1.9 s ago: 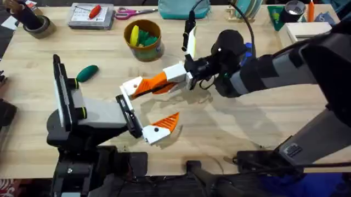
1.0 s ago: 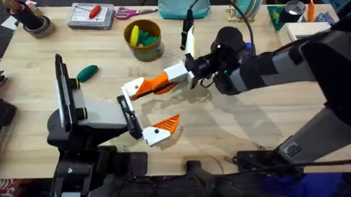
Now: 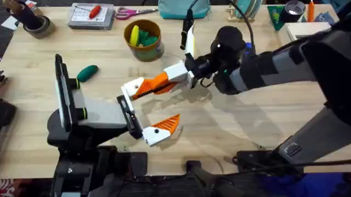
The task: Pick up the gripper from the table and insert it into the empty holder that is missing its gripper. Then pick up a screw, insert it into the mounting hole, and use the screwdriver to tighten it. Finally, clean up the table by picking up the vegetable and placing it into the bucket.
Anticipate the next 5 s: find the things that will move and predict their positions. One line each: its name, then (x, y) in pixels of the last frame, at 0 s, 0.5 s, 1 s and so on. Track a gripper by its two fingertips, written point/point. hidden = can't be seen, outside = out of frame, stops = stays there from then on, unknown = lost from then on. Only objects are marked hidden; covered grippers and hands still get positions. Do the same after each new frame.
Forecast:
right gripper: (152, 89)/(154, 92) (150, 84)/(155, 95) (149, 82)/(155, 94) (151, 82)/(155, 90) (152, 82)/(155, 87) (151, 81)/(155, 86) (151, 80)/(155, 86) (151, 80)/(155, 86) (150, 77)/(156, 88) (157, 66)/(161, 81) (187, 32)/(188, 51)

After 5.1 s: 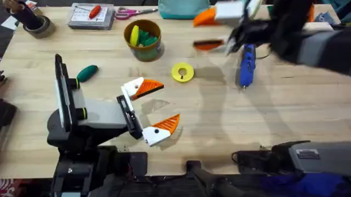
right gripper: (194, 25)/(194, 44) (212, 13)/(225, 27) (202, 47)/(225, 42) (199, 61)/(216, 50) (186, 80)/(200, 61) (176, 85)/(189, 66) (172, 84)/(184, 66) (174, 84)/(185, 68) (175, 84)/(185, 68) stops

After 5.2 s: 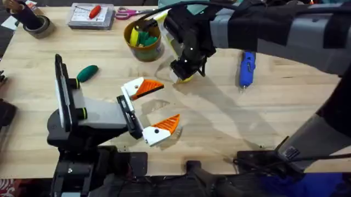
right gripper: (178, 83)/(186, 71) (181, 78)/(183, 76) (180, 68)/(182, 66) (180, 58)/(182, 55) (184, 42)/(186, 40) (183, 33)/(185, 31) (165, 52)/(166, 50) (156, 61)/(158, 59) (152, 65)/(154, 63) (145, 69)/(147, 67) (138, 73)/(140, 71)

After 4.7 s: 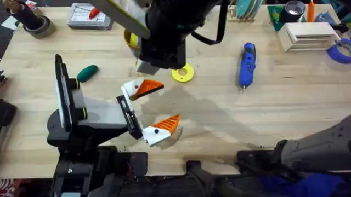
right gripper: (141, 71)/(143, 68) (136, 74)/(138, 72) (135, 80)/(137, 78) (137, 83)/(139, 81) (136, 85)/(138, 83) stops

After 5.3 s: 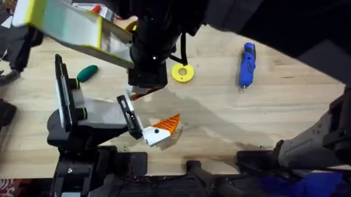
right gripper: (136, 87)/(138, 85) (136, 88)/(138, 85) (136, 88)/(137, 86) (136, 90)/(138, 85) (139, 102)/(141, 78) (151, 75)/(158, 41) (171, 68)/(176, 33) (193, 81)/(193, 49) (201, 91)/(197, 59) (199, 97)/(194, 67) (199, 97)/(194, 67)

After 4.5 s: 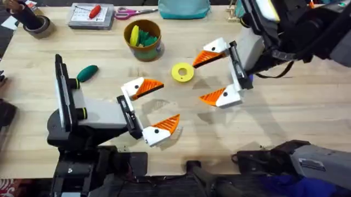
orange and white gripper finger: (141, 88) (144, 92) (147, 97) (149, 101) stops
small black screw: (136, 86) (138, 91) (141, 97) (143, 101) stops
left gripper: (163, 85)/(180, 114) (166, 89)/(177, 109) (169, 94)/(174, 102) (171, 97)/(171, 98) stops
right gripper: (199, 97)/(194, 67) (199, 97)/(194, 67) (198, 87)/(200, 64) (208, 65)/(226, 52) (235, 45)/(263, 39) (254, 38)/(287, 38) (257, 38)/(290, 42) (254, 41)/(284, 45) (246, 49)/(273, 53) (240, 56)/(263, 60) (237, 60)/(258, 64)

